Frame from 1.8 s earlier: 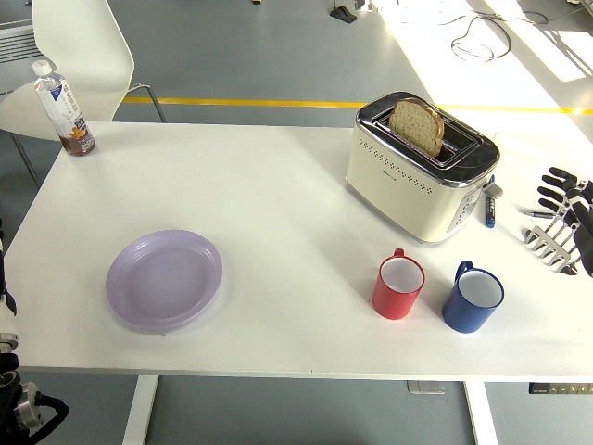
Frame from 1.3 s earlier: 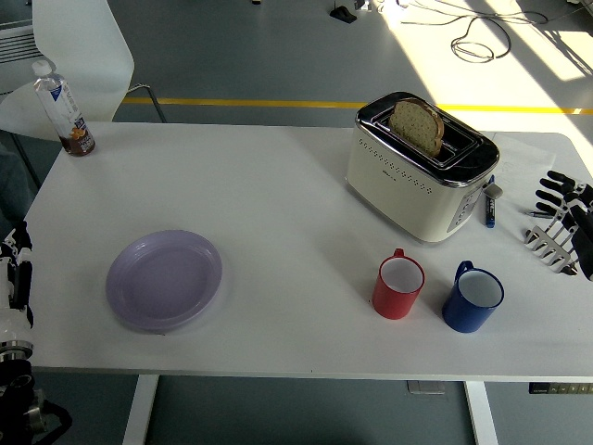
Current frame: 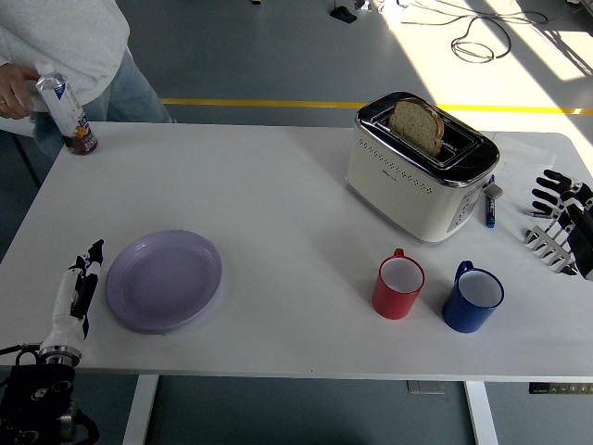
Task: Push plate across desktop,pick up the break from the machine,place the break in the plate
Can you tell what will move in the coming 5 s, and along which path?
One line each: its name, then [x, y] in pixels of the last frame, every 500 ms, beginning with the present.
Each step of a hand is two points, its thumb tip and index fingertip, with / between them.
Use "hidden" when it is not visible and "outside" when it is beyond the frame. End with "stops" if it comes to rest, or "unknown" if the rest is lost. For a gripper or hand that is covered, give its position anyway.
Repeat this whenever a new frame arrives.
purple plate: [164, 281] [170, 282] [184, 286] [201, 293] [217, 297] [230, 301] [239, 304] [249, 310] [259, 315] [267, 319] [271, 321]
left robot hand: [81, 258]/[102, 240] [100, 256]/[122, 241] [117, 256]/[141, 241] [130, 259]/[155, 244] [142, 258]/[170, 243] [153, 261]/[181, 246] [164, 259]/[192, 245] [176, 263]/[204, 251] [188, 267]/[217, 256] [198, 264]/[226, 252] [187, 253]/[215, 240]
right robot hand: [562, 196]/[544, 172] [564, 195]/[546, 171] [562, 195]/[544, 171] [559, 198]/[541, 174] [559, 197]/[542, 173] [561, 195]/[544, 171] [561, 193]/[543, 169] [557, 197]/[539, 172] [553, 200]/[535, 177] [552, 200]/[534, 177] [551, 184]/[537, 157]

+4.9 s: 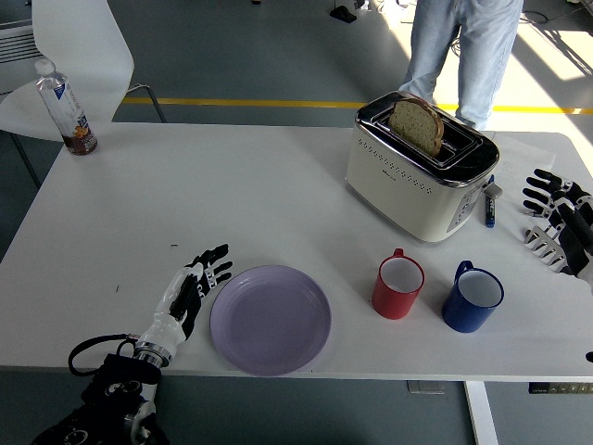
left robot hand: [198, 258]/[227, 246] [140, 235]/[168, 219] [65, 232]/[86, 221] [55, 229]/[76, 218] [66, 225]/[89, 215] [71, 225]/[95, 215] [79, 225]/[102, 216] [84, 229]/[107, 220] stops
right robot hand: [552, 196]/[535, 171] [547, 137]/[547, 104] [469, 125]/[483, 78] [434, 107]/[446, 61] [416, 108]/[422, 72] [409, 119]/[413, 87] [411, 116]/[418, 86] [411, 118]/[418, 89] [409, 129]/[416, 100] [423, 117]/[424, 101] [423, 116]/[421, 102]

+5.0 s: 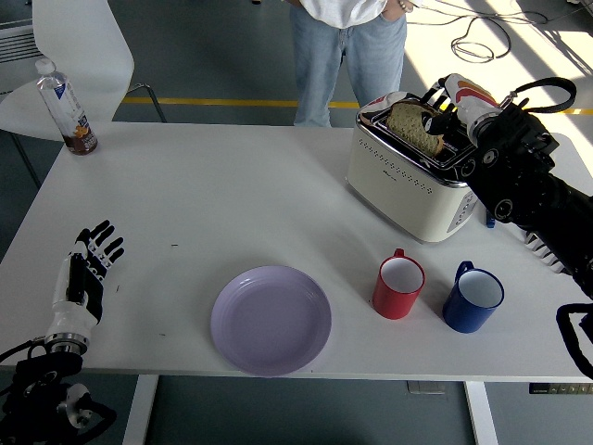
slice of bread: [414, 134] [420, 110] [433, 79] [395, 55] [296, 165] [283, 261] [288, 311] [284, 309] [271, 318] stops
left robot hand: [85, 230]/[108, 221] [85, 233]/[108, 225] [85, 238]/[108, 230] [80, 238]/[104, 230] [73, 236]/[97, 227] [74, 236]/[98, 227] [75, 237]/[99, 229] [80, 240]/[103, 232] [78, 239]/[102, 231] [74, 235]/[98, 226] [74, 240]/[97, 231]
right robot hand: [423, 116]/[421, 102] [426, 84]/[422, 70] [437, 47]/[433, 32] [400, 18]/[408, 4] [289, 125]/[281, 113] [271, 221]/[263, 213] [275, 273]/[268, 266] [271, 271]/[261, 263] [256, 254]/[241, 206] [254, 183]/[248, 117] [386, 22]/[386, 4]

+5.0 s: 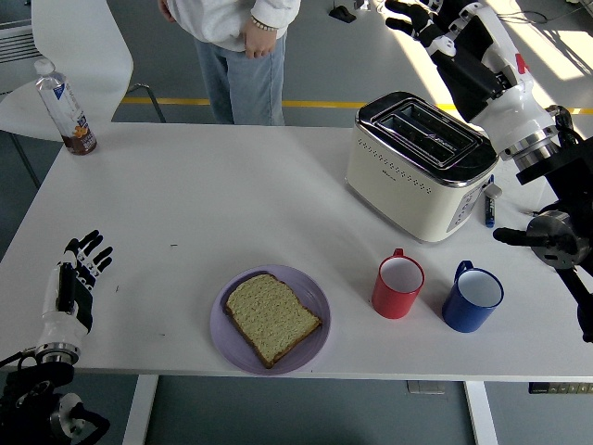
left robot hand: [74, 240]/[97, 231] [72, 239]/[96, 230] [67, 236]/[91, 227] [65, 236]/[89, 227] [63, 235]/[87, 225] [66, 243]/[90, 234] stops

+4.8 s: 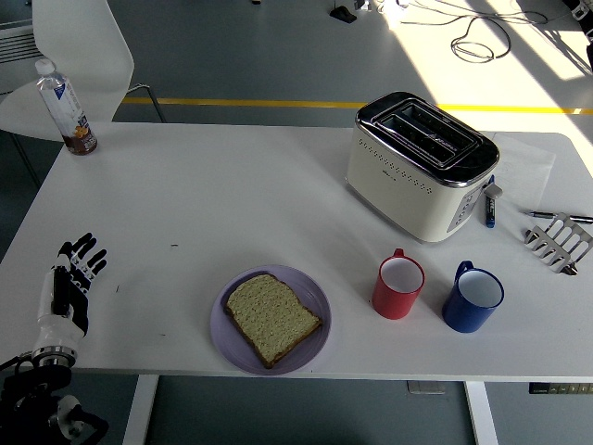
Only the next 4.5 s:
robot's left hand: [82, 241] [84, 245] [85, 245] [85, 244] [86, 243] [85, 238] [83, 235] [82, 235] [79, 233] [76, 230]

